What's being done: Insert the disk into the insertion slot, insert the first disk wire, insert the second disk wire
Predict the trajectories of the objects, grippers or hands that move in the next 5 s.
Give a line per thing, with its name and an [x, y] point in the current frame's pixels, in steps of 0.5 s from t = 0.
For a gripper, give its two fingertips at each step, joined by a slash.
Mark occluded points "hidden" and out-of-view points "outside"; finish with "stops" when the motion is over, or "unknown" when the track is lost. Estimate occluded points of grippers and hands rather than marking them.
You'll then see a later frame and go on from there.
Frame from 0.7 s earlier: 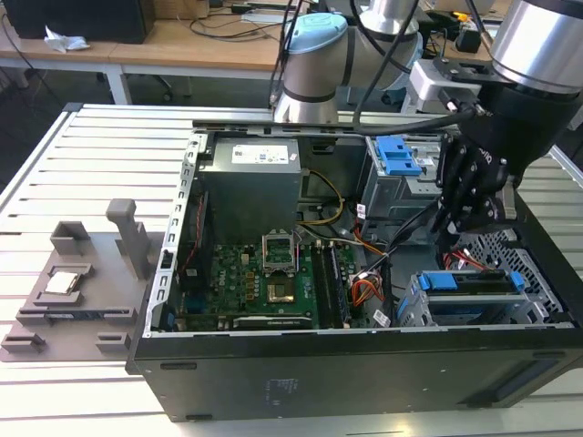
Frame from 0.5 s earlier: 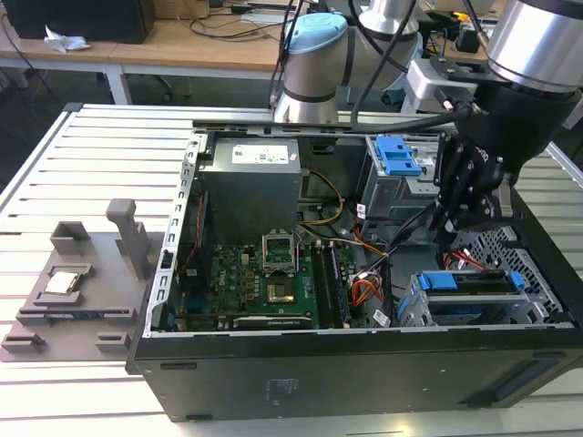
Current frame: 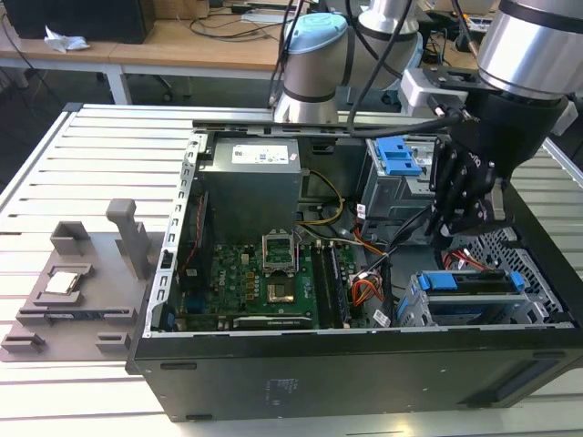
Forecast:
gripper: [438, 233]/[442, 242] [439, 241]/[443, 250] [440, 243]/[442, 248] [440, 243]/[442, 248] [443, 242]/[445, 246] [451, 252]/[453, 256] [452, 254]/[453, 254] [464, 254]/[465, 254] [470, 256]/[470, 257] [476, 257]/[476, 258] [478, 261]/[478, 261]

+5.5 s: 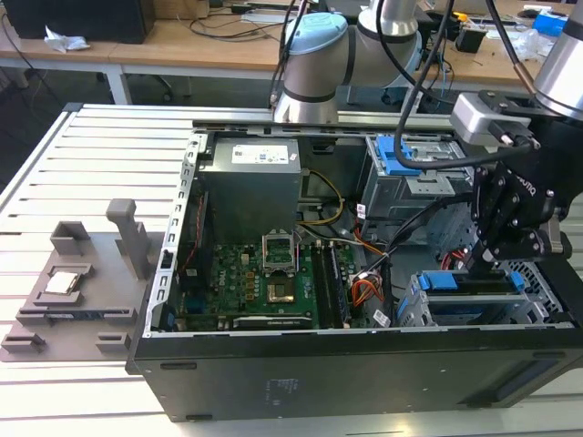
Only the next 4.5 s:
blue disk cable: [456, 265] [457, 265] [458, 265] [459, 266] [459, 266] [460, 266] [463, 265] [465, 265] [468, 264] [471, 264]
gripper: [480, 263]/[480, 264] [480, 265]/[480, 265] [481, 269]/[481, 270] [480, 273]/[481, 273] [479, 271]/[482, 276] [483, 262]/[487, 271] [486, 253]/[490, 260] [481, 246]/[481, 246] [489, 262]/[490, 262] [492, 259]/[492, 259]

